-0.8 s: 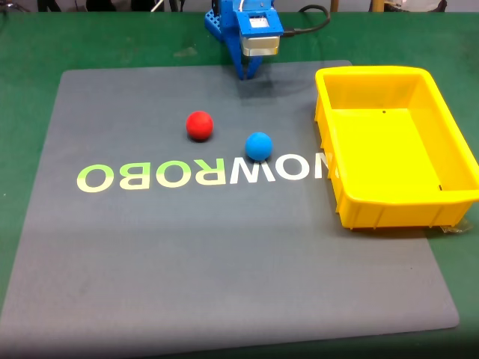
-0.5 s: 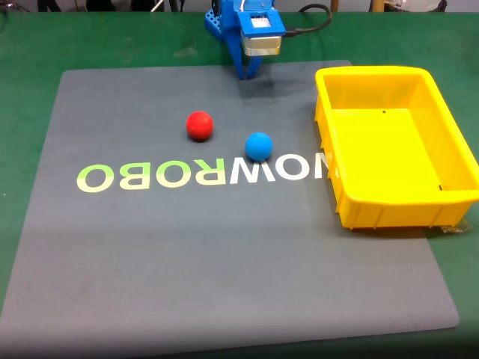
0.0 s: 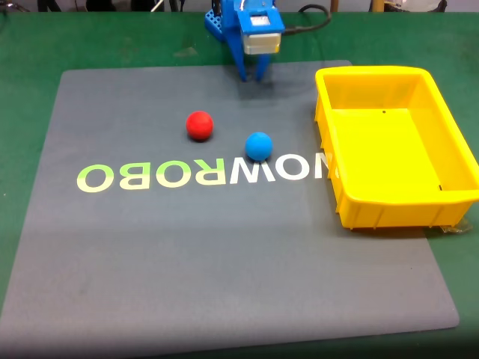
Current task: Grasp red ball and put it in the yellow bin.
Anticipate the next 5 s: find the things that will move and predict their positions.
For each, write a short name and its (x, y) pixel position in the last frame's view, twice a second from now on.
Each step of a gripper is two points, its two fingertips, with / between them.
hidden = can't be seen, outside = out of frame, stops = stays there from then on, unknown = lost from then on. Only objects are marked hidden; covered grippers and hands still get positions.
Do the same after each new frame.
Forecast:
red ball: (199, 125) (199, 125) (199, 125) (199, 125) (199, 125) (205, 120) (218, 108) (232, 97) (288, 110) (353, 130) (419, 150)
blue gripper: (244, 81)/(258, 80) (217, 76)/(272, 77) (195, 86)/(252, 90) (178, 102)/(237, 107) (172, 123)/(229, 127) (178, 130)/(228, 133) (198, 120)/(237, 123) (218, 110)/(247, 113) (273, 103)/(306, 98) (337, 97)/(377, 83) (401, 91)/(448, 67)

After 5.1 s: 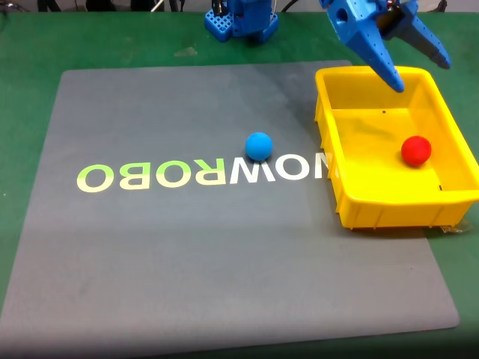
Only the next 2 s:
blue gripper: (401, 91)/(448, 67) (271, 80)/(290, 80) (238, 84)/(245, 82) (231, 79)/(238, 79) (231, 79)/(238, 79)

